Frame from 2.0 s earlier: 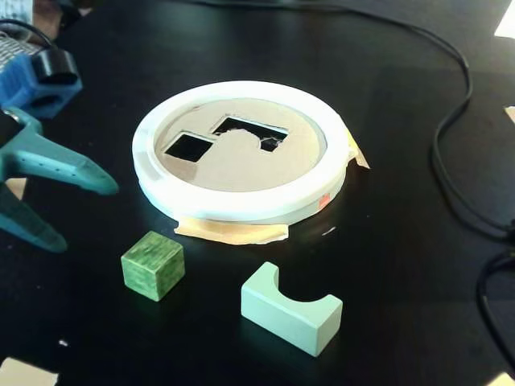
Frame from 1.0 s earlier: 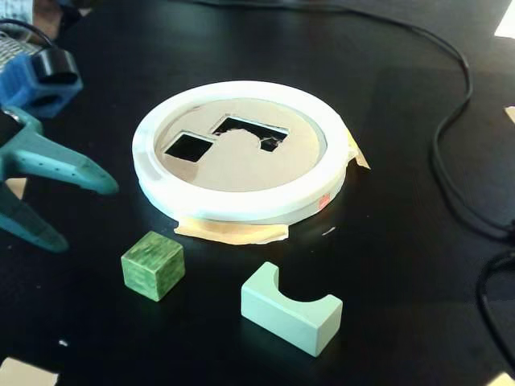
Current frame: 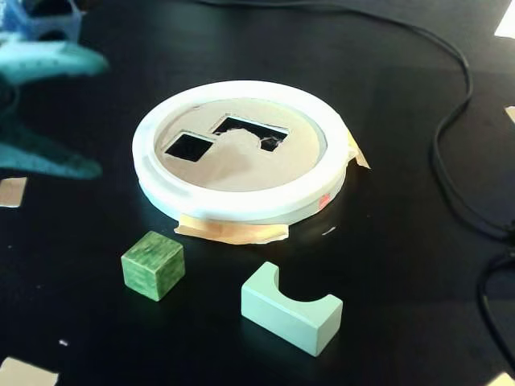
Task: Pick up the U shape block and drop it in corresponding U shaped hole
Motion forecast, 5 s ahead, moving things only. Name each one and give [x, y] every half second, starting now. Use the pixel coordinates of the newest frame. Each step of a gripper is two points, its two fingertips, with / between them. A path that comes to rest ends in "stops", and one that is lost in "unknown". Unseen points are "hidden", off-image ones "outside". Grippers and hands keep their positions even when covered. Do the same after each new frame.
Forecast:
light green U-shaped block: [291, 310] [291, 310] [291, 310] [288, 313] [284, 318] [266, 326] [262, 317] [157, 175] [166, 76] [183, 38] [223, 88]
gripper: [86, 133]/[66, 241] [206, 75]/[118, 201] [261, 229]/[108, 329] [261, 281]/[111, 368] [272, 318]/[222, 346] [270, 317]/[268, 318] [271, 312]/[268, 313] [187, 185]/[185, 185] [179, 86]/[178, 85] [197, 37]/[197, 35] [232, 100]/[233, 99]

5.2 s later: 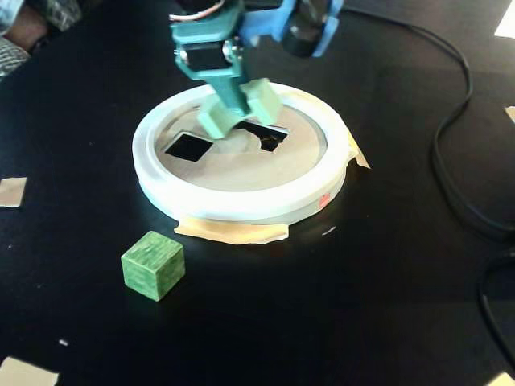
light green U-shaped block: [240, 108] [239, 112] [238, 117] [249, 119] [248, 124] [248, 125] stops
gripper: [241, 114]/[241, 112] [257, 118]/[257, 116] [237, 123]/[238, 121] [250, 122]/[250, 121] [250, 123]/[265, 81] [251, 87]/[246, 34] [252, 38]/outside outside [236, 15]/outside [257, 65]/outside [251, 79]/[243, 0]

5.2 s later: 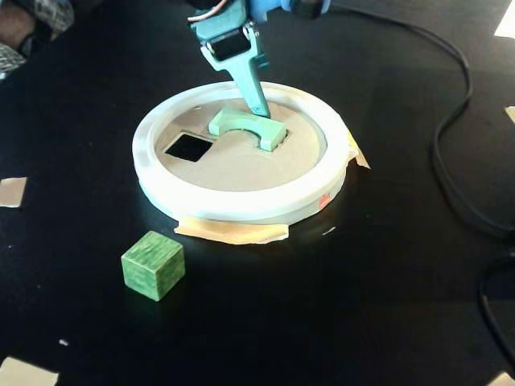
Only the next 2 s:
gripper: [250, 78]/outside [279, 1]/outside [263, 77]/[136, 84] [171, 41]/[24, 114] [7, 60]/outside

